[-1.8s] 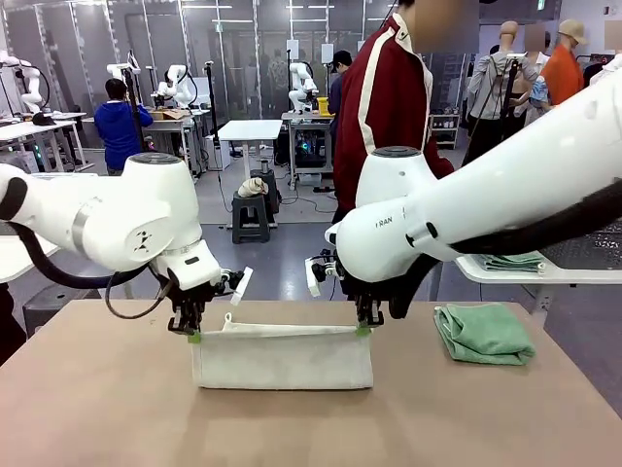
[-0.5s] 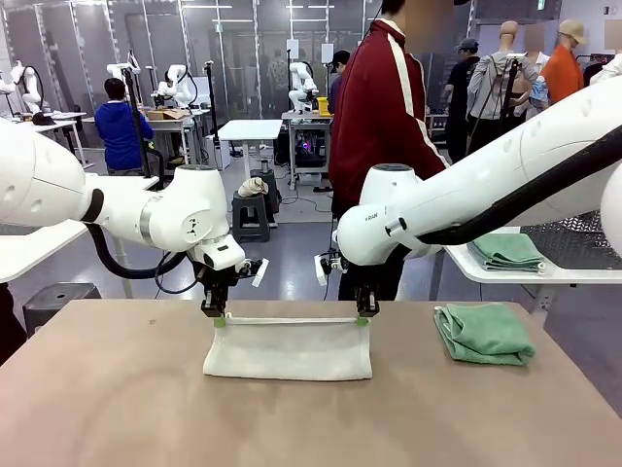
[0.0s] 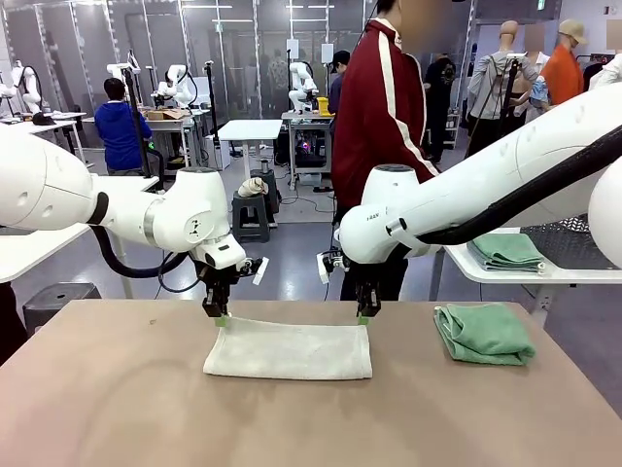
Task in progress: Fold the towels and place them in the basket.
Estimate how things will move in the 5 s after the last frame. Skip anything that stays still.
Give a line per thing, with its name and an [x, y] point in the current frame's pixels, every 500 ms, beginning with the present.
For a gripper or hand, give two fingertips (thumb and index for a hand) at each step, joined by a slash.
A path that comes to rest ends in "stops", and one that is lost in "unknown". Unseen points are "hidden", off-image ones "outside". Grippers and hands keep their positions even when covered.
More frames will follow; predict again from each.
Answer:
dark gray perforated basket: [578, 234] [578, 234] [578, 234] [578, 234] [578, 234] [578, 234] [578, 234] [578, 234] [565, 229] [500, 200] [493, 197]
hand on the left: outside outside outside outside [502, 257]/[493, 263] outside outside outside outside [533, 258]/[530, 270] [520, 256]/[516, 270]
robot's left gripper: [221, 328]/[225, 319] [217, 316]/[223, 304] [179, 295]/[187, 280] [121, 304]/[130, 286] [117, 297]/[125, 278] [125, 285]/[135, 269] stops
robot's right gripper: [360, 313]/[363, 326] [355, 300]/[359, 319] [361, 271]/[355, 290] [396, 284]/[370, 290] [399, 294]/[367, 293] [400, 294]/[368, 294] [400, 294]/[367, 293] [395, 308]/[360, 300] [387, 347]/[355, 340] [386, 353]/[356, 347] [379, 350]/[350, 345]

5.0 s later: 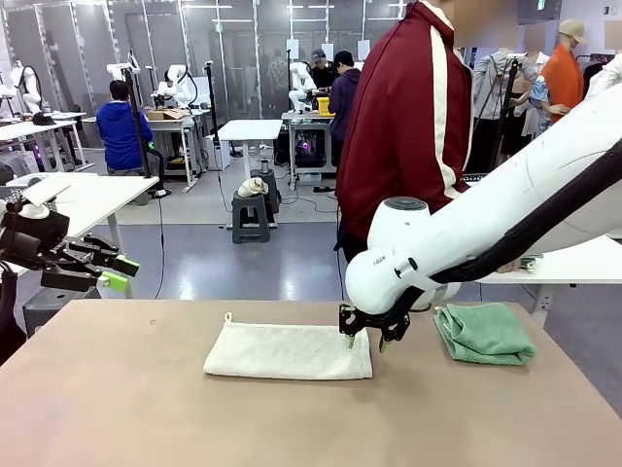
white towel: [289, 351] [289, 351] [289, 351] [289, 351] [291, 351] [293, 351] [293, 351] [293, 351] [294, 351] [304, 351] [316, 351]
folded gray towel: [503, 241] hidden hidden hidden hidden [494, 162] hidden hidden hidden hidden hidden
hand on the left: [520, 256]/[516, 270] outside outside outside [520, 143]/[522, 155] [518, 140]/[516, 155] outside outside [465, 191]/[465, 202] outside outside
robot's right gripper: [379, 350]/[350, 345] [372, 355]/[344, 350] [365, 356]/[349, 353] [358, 354]/[357, 354] [360, 354]/[359, 354] [365, 355]/[358, 354] [372, 355]/[354, 352] [377, 354]/[357, 353] [368, 355]/[362, 354] [367, 355]/[365, 354] [382, 344]/[381, 344]

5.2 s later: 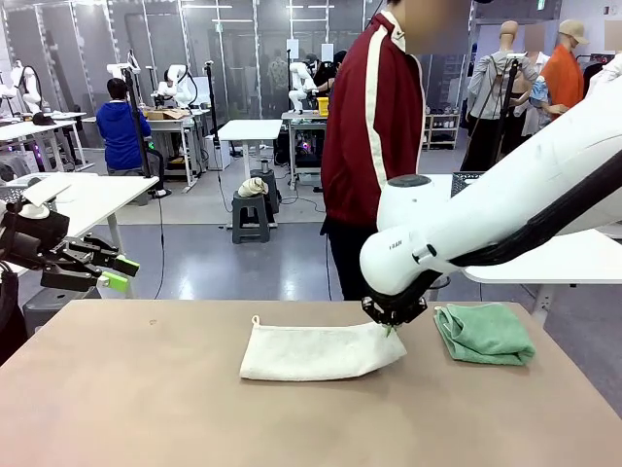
white towel: [321, 351] [308, 352] [293, 351] [286, 351] stops
hand on the left: outside outside outside outside outside [346, 280]/[340, 286] [329, 273]/[324, 279] [325, 255]/[320, 261] [309, 242]/[303, 248] [298, 243]/[293, 250] [266, 243]/[261, 251]
hand on the right: outside outside [391, 263]/[399, 265] [398, 265]/[406, 266] outside outside outside outside [398, 241]/[401, 247] [386, 243]/[389, 249] [370, 246]/[373, 252]
robot's right gripper: [390, 334]/[389, 334] [355, 319]/[353, 320] [295, 321]/[293, 321] [272, 326]/[265, 326] [271, 324]/[248, 322] [287, 317]/[254, 312] [351, 295]/[309, 286] [358, 296]/[316, 287] [358, 296]/[316, 287] [358, 296]/[316, 287] [350, 316]/[311, 306]

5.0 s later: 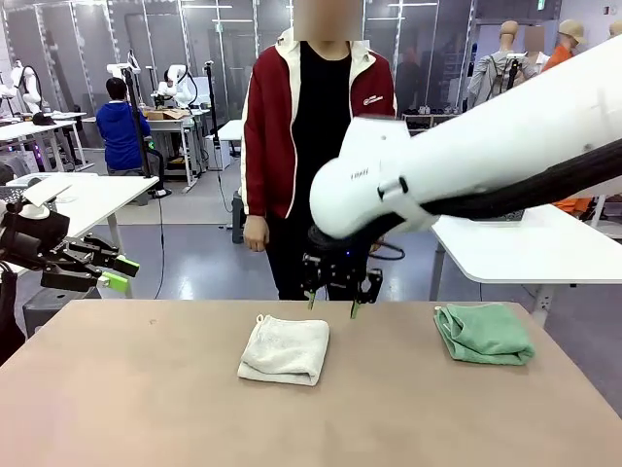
white towel: [286, 350] [286, 350] [286, 350] [285, 350] [284, 350] [284, 350] [284, 350] [312, 344] [358, 333] [404, 322] [435, 314]
hand on the left: [266, 243]/[261, 251] [272, 243]/[267, 251] [278, 243]/[272, 251] [282, 243]/[276, 251] stops
robot's right gripper: [350, 316]/[311, 306] [346, 346]/[312, 333] [339, 352]/[306, 339] [327, 350]/[303, 341] [321, 349]/[306, 344] [314, 348]/[312, 347] [314, 348]/[312, 347] [315, 347]/[312, 346] [356, 313]/[354, 313] [411, 284]/[408, 284] [444, 273]/[441, 274]

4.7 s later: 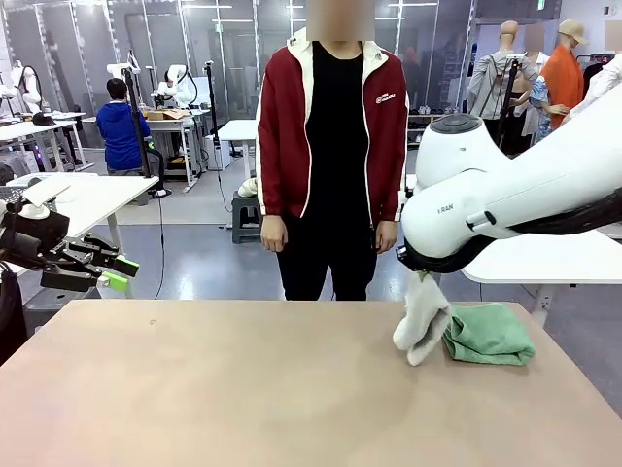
white towel: [423, 317] [443, 312] [462, 306] [482, 302] [488, 308] [488, 314] stops
hand on the left: [286, 243]/[280, 251] [287, 243]/[281, 251] [288, 243]/[283, 250] [289, 242]/[284, 250] [292, 241]/[286, 249] [300, 239]/[294, 246] [303, 237]/[297, 246] [298, 238]/[291, 247] [275, 245]/[269, 255] [262, 251]/[255, 261] [284, 258]/[276, 268]
hand on the right: [377, 245]/[380, 252] [378, 246]/[381, 252] [379, 246]/[382, 253] [380, 246]/[383, 253] [382, 246]/[384, 253] [389, 247]/[390, 254] [392, 247]/[394, 254] [388, 247]/[391, 255] [369, 248]/[371, 255] [365, 252]/[368, 259] [397, 262]/[401, 269]
robot's right gripper: [427, 278]/[425, 278] [452, 270]/[449, 271] [469, 261]/[466, 262] [497, 273]/[494, 273] [505, 285]/[503, 286] [506, 302]/[491, 302] [532, 296]/[502, 296] [584, 242]/[532, 243] outside/[565, 206] outside/[577, 207] outside/[568, 202]

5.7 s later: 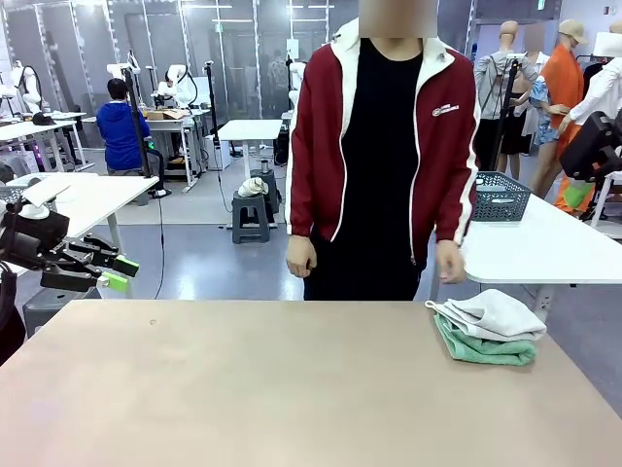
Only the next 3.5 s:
white towel: [491, 316] [487, 314] [467, 291] [447, 243] [448, 199] [489, 168] [490, 188] [489, 190]
green towel: [484, 334] [483, 333] [473, 313] [460, 262] [457, 209] [493, 182] [491, 199] [491, 199]
hand on the left: [314, 268]/[306, 277] [298, 263]/[290, 271] [286, 272]/[279, 281] [293, 287]/[286, 298] [345, 296]/[338, 305] [390, 273]/[383, 280] [417, 258]/[411, 266] [423, 259]/[416, 266]
hand on the right: [441, 275]/[448, 282] [505, 296]/[524, 305] [478, 277]/[497, 285] [456, 223]/[464, 228] [452, 183]/[456, 185] [484, 157]/[486, 165] [482, 179]/[488, 182] [482, 169]/[491, 162]

